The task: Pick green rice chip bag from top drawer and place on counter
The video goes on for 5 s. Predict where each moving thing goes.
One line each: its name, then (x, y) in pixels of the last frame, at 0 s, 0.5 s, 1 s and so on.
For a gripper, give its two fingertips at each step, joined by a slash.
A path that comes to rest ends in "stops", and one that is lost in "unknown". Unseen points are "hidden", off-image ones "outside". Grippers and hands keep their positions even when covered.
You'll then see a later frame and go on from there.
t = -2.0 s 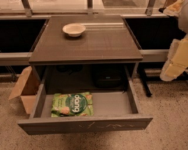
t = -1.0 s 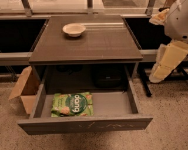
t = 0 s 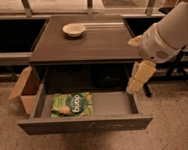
robot gripper with yellow fingers: (129, 91)/(128, 43) (120, 96)/(120, 50) (116, 98)/(117, 53) (108, 103)/(107, 60) (101, 106)/(100, 66) (96, 106)/(96, 68) (90, 106)/(92, 70) (84, 107)/(84, 72) (80, 110)/(78, 74) (75, 112)/(74, 77) (73, 115)/(71, 80)

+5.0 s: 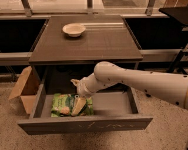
green rice chip bag: (73, 105) (73, 105) (73, 105) (72, 104) (71, 100) (73, 95) (80, 88) (83, 83) (88, 74) (89, 69) (91, 64)
robot gripper with yellow fingers: (73, 115)/(71, 80) (73, 116)/(71, 83) (73, 118)/(70, 85) (70, 115)/(69, 92) (70, 107)/(70, 92) (73, 100)/(74, 87) (80, 94)/(83, 80) (84, 88)/(86, 75) (90, 80)/(92, 65) (91, 76)/(93, 60) (92, 71)/(94, 55)

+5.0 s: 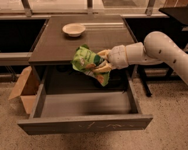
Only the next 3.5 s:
green rice chip bag: (91, 64) (95, 51) (99, 34) (101, 29) (101, 29) (102, 28) (100, 36) (98, 38)
robot gripper with yellow fingers: (92, 71)/(94, 55) (96, 57)/(98, 41) (100, 41)/(102, 24) (100, 35)/(103, 19) (100, 34)/(103, 19) (100, 32)/(103, 19) (99, 33)/(100, 19) (103, 39)/(108, 10)

